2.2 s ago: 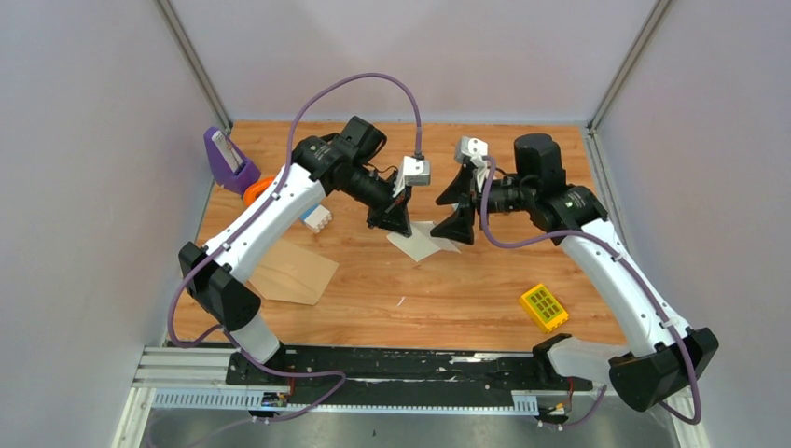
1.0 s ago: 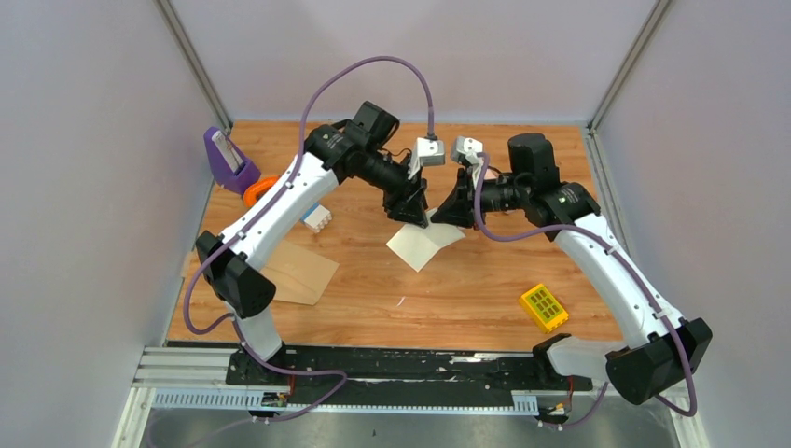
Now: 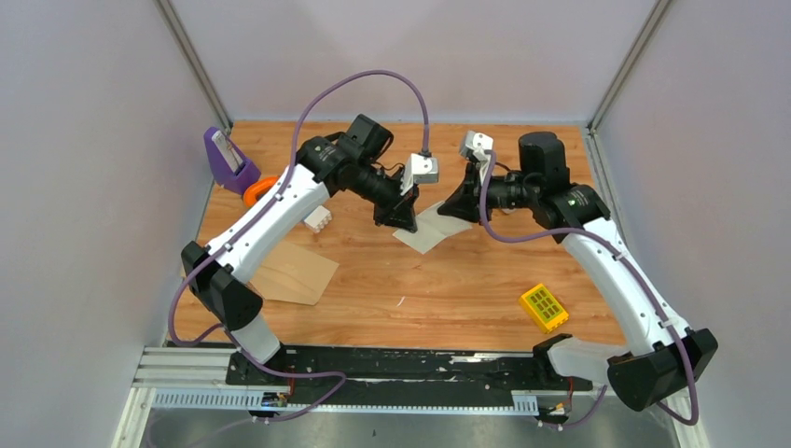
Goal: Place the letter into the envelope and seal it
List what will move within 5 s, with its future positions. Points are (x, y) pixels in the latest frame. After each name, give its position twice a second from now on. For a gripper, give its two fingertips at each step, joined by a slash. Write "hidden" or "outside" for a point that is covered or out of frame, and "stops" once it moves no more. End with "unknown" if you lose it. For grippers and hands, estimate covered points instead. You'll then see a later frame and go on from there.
cream folded paper letter: (431, 226) (434, 225) (444, 215) (450, 200) (435, 218) (427, 230) (435, 221) (444, 209) (446, 207) (443, 211) (441, 215)
robot's left gripper: (417, 230)/(417, 231) (417, 229)/(417, 229) (413, 229)/(413, 229) (402, 238)/(401, 245) (403, 190)/(406, 225) (425, 210)/(426, 219) (413, 220)/(413, 224) (410, 225)/(410, 225) (407, 220)/(407, 220) (396, 199)/(399, 236) (412, 192)/(417, 225)
robot's right gripper: (438, 210)/(438, 210) (441, 208)/(441, 208) (448, 195)/(448, 195) (458, 181)/(458, 180) (437, 206)/(438, 205) (434, 210)/(435, 209) (441, 203)/(441, 202) (450, 189)/(450, 189) (459, 184)/(459, 183) (466, 182)/(466, 181) (449, 202)/(449, 202)

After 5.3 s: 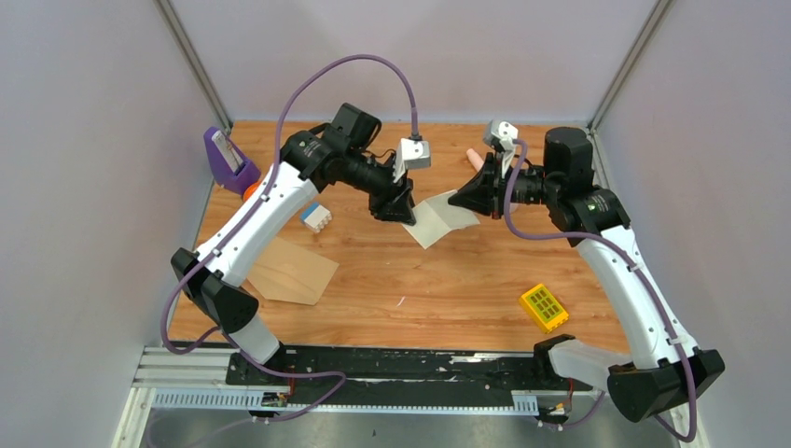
cream folded paper letter: (439, 218) (437, 221) (427, 229) (426, 231) (426, 230) (425, 230) (426, 230) (432, 230) (428, 225) (425, 228) (421, 228)
robot's left gripper: (415, 209)/(416, 222) (413, 219)/(413, 219) (406, 230)/(406, 230) (405, 231)/(405, 231) (405, 231)/(405, 231) (403, 229)/(403, 229) (403, 230)/(403, 230) (406, 227)/(406, 227) (406, 226)/(406, 226) (402, 226)/(402, 226) (398, 226)/(398, 226)
robot's right gripper: (448, 200)/(449, 199) (447, 211)/(453, 190) (427, 226)/(435, 197) (424, 221)/(430, 204) (430, 212)/(431, 210) (442, 208)/(444, 203) (426, 220)/(430, 209) (435, 213)/(435, 213) (446, 211)/(447, 209) (459, 201)/(460, 200) (461, 212)/(470, 192)

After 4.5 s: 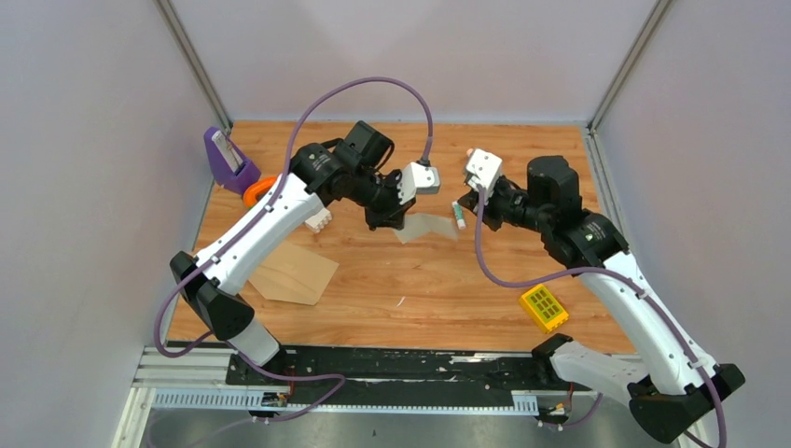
cream folded paper letter: (425, 228) (421, 228) (417, 228) (418, 228) (426, 212) (434, 195) (433, 193) (427, 199) (422, 216) stops
robot's left gripper: (402, 226)/(402, 226) (398, 226)/(398, 226) (396, 226)/(396, 226) (396, 222)/(398, 230) (366, 152)/(382, 189) (396, 169)/(406, 197) (413, 194)/(413, 197) (407, 200)/(407, 200) (400, 214)/(400, 214) (395, 195)/(400, 221) (377, 149)/(390, 181)
robot's right gripper: (458, 202)/(459, 200) (462, 212)/(470, 192) (430, 234)/(435, 213) (433, 223)/(433, 222) (460, 185)/(461, 184) (458, 189)/(458, 189) (456, 188)/(456, 188) (446, 203)/(452, 175) (434, 224)/(439, 208) (439, 222)/(439, 221) (445, 228)/(445, 227)

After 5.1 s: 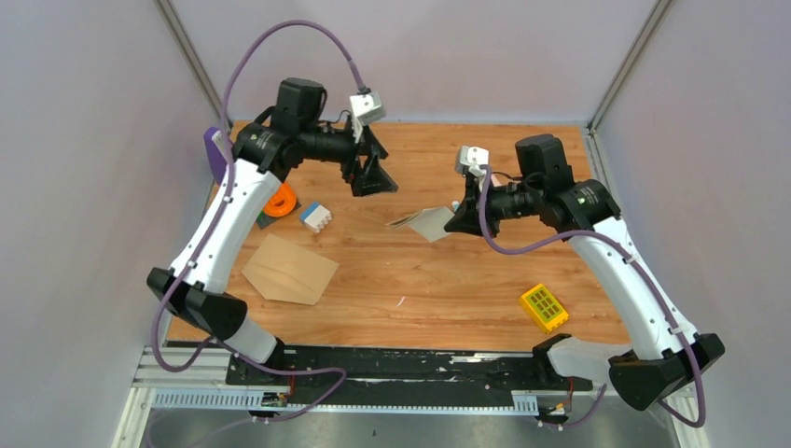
robot's left gripper: (389, 158)/(399, 188) (415, 194)/(414, 223) (416, 204)/(415, 230) (416, 216)/(416, 220) (413, 216)/(413, 216) (409, 212)/(409, 212) (411, 216)/(411, 216) (411, 217)/(411, 217) (411, 218)/(411, 218) (408, 205)/(411, 240) (417, 187)/(421, 221)
robot's right gripper: (445, 228)/(445, 227) (440, 222)/(440, 221) (433, 215)/(433, 214) (433, 216)/(433, 216) (437, 225)/(446, 188) (451, 217)/(462, 174) (428, 210)/(433, 186) (433, 199)/(435, 189) (433, 200)/(434, 192) (433, 197)/(433, 196) (428, 205)/(428, 205)

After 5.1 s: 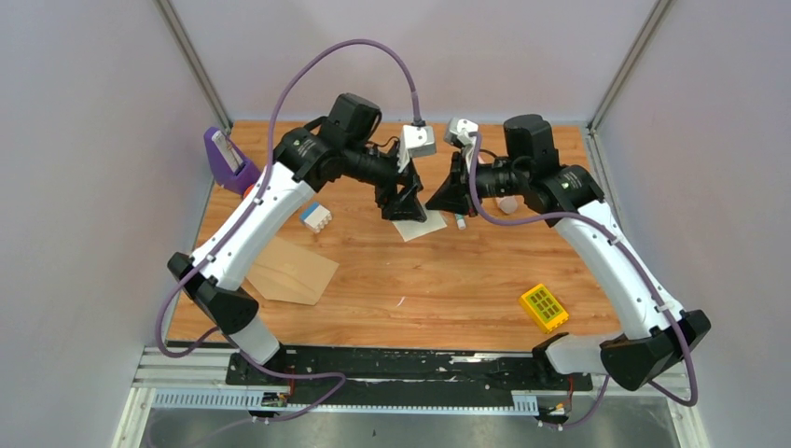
cream folded paper letter: (419, 222) (423, 214) (428, 210) (428, 212) (427, 213) (427, 214) (426, 216) (434, 212) (438, 204) (437, 212) (433, 221)
robot's left gripper: (423, 190)/(426, 218) (428, 206)/(429, 208) (416, 213)/(416, 213) (403, 201)/(407, 229) (429, 196)/(431, 208) (433, 208)/(433, 209) (431, 211)/(431, 212) (418, 218)/(418, 221) (409, 224)/(409, 224) (406, 192)/(409, 227) (422, 203)/(424, 222)
robot's right gripper: (427, 204)/(427, 204) (429, 198)/(429, 198) (436, 194)/(436, 193) (443, 192)/(444, 191) (436, 199)/(436, 199) (434, 200)/(434, 199) (437, 199)/(438, 198) (442, 195)/(442, 194) (451, 186)/(451, 186) (448, 195)/(449, 195) (441, 208)/(441, 207)

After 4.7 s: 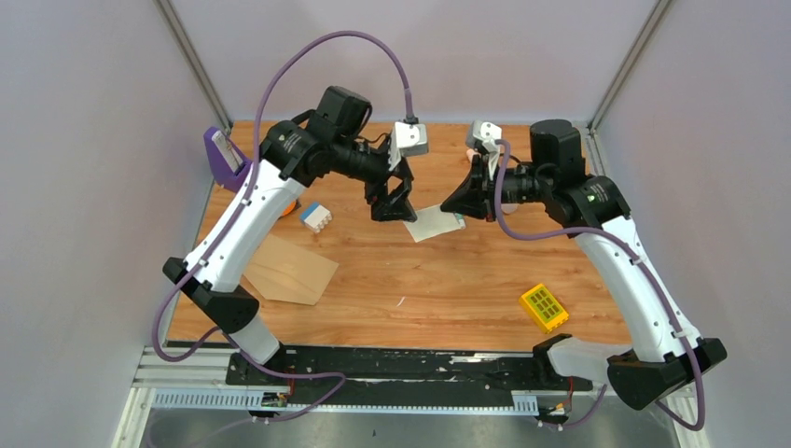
cream folded paper letter: (434, 223) (433, 219) (435, 218) (428, 218) (427, 219) (451, 210) (475, 206) (494, 213) (502, 214) (501, 211) (501, 208)
robot's left gripper: (413, 182)/(417, 218) (423, 219)/(423, 219) (423, 219)/(423, 219) (420, 221)/(420, 221) (417, 221)/(417, 221) (409, 202)/(411, 237) (351, 184)/(367, 218) (335, 186)/(356, 215) stops
robot's right gripper: (442, 206)/(442, 205) (440, 210)/(441, 206) (439, 202)/(440, 201) (443, 222)/(451, 193) (444, 219)/(444, 219) (453, 211)/(453, 210) (502, 218)/(502, 218) (512, 238)/(512, 237) (512, 196)/(512, 196) stops

